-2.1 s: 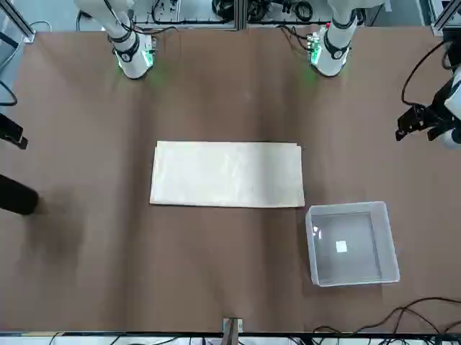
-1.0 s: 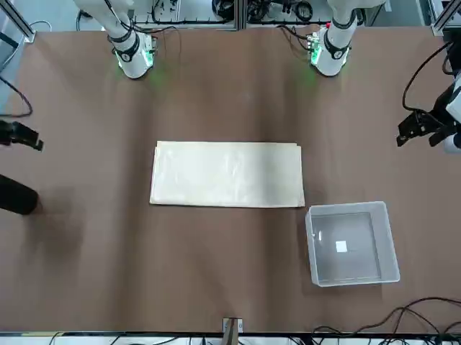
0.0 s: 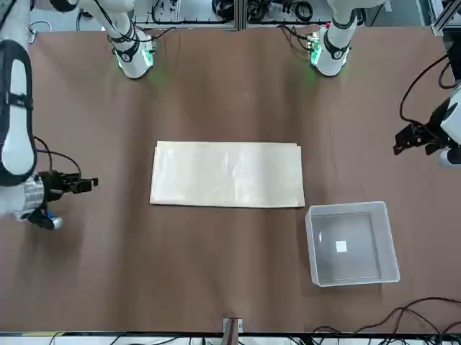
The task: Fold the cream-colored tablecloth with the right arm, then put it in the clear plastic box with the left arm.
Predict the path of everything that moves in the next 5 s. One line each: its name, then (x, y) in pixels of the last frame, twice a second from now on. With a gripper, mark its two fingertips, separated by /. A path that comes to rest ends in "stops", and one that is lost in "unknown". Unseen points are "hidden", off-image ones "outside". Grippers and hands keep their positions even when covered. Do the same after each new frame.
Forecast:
left gripper: (98, 180)/(97, 187) (102, 178)/(102, 184) (109, 184)/(109, 190) (112, 183)/(111, 188) (126, 180)/(125, 186) (140, 180)/(140, 186) (147, 178)/(146, 184) (153, 176)/(152, 181) (159, 173)/(158, 178) stops

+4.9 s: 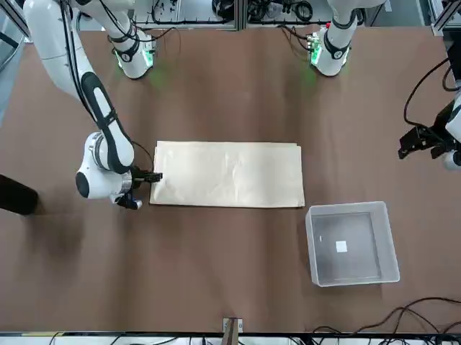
left gripper: (162, 174)/(161, 179) (164, 173)/(163, 179) (164, 174)/(164, 179) (164, 174)/(163, 178) (164, 174)/(163, 178) (164, 174)/(163, 178) (165, 174)/(165, 178) (166, 174)/(166, 178) (162, 170)/(162, 175) (157, 167)/(157, 171) (154, 167)/(154, 172)

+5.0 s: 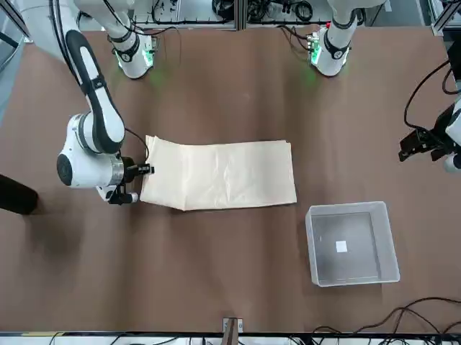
cream-colored tablecloth: (219, 175) (218, 175) (216, 172) (217, 171) (220, 169) (225, 167) (230, 167) (236, 168) (240, 169) (245, 169) (247, 171)
left gripper: (154, 167)/(154, 172) (155, 166)/(155, 171) (154, 158)/(153, 163) (161, 150)/(161, 155) (169, 142)/(169, 147) (180, 135)/(179, 140) (193, 134)/(192, 140) (205, 136)/(204, 142) (217, 136)/(215, 142) (230, 137)/(228, 143) (238, 141)/(236, 146)

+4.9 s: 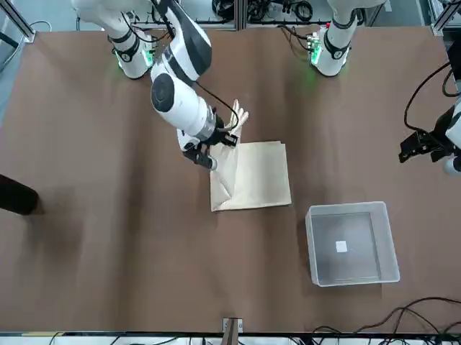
left gripper: (238, 139)/(235, 145) (241, 145)/(238, 151) (245, 150)/(243, 156) (248, 153)/(245, 158) (250, 154)/(248, 159) (253, 154)/(251, 159) (255, 152)/(252, 158) (256, 149)/(253, 157) (258, 148)/(255, 159) (239, 163)/(236, 174) (215, 180)/(212, 191)

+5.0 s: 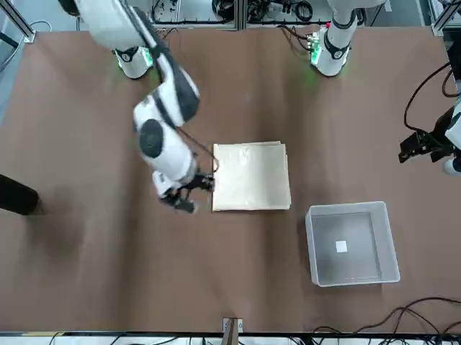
cream-colored tablecloth: (251, 177) (251, 177) (251, 177) (251, 177) (251, 177) (251, 177) (251, 177) (251, 177) (251, 177) (251, 176) (265, 167)
left gripper: (215, 180)/(212, 191) (148, 193)/(147, 203) (68, 197)/(66, 206) (60, 176)/(58, 185) (52, 154)/(50, 163) (46, 137)/(43, 146) (47, 138)/(45, 146) stops
right gripper: (399, 154)/(401, 162) (398, 157)/(400, 165) (377, 159)/(378, 167) (346, 160)/(348, 169) (316, 161)/(317, 171) (291, 164)/(291, 173) (285, 169)/(285, 179) (279, 175)/(279, 184) (277, 180)/(277, 188) (279, 181)/(279, 187) (290, 168)/(291, 174)

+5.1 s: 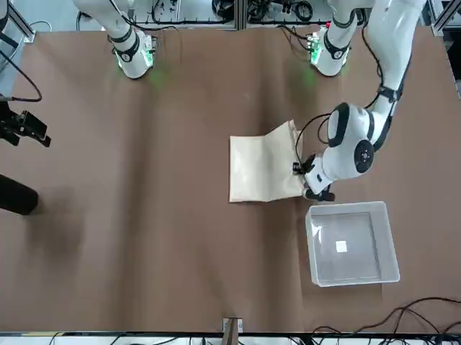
cream-colored tablecloth: (268, 165) (276, 154) (267, 147) (262, 146) (253, 141) (251, 135) stops
right gripper: (293, 165)/(294, 171) (286, 152)/(286, 157) (261, 146)/(260, 150) (245, 135)/(243, 140) (236, 125)/(234, 130) (233, 117)/(229, 122) (232, 110)/(225, 118) (233, 110)/(227, 118) (233, 111)/(232, 121) (242, 118)/(240, 128) (251, 126)/(248, 135)

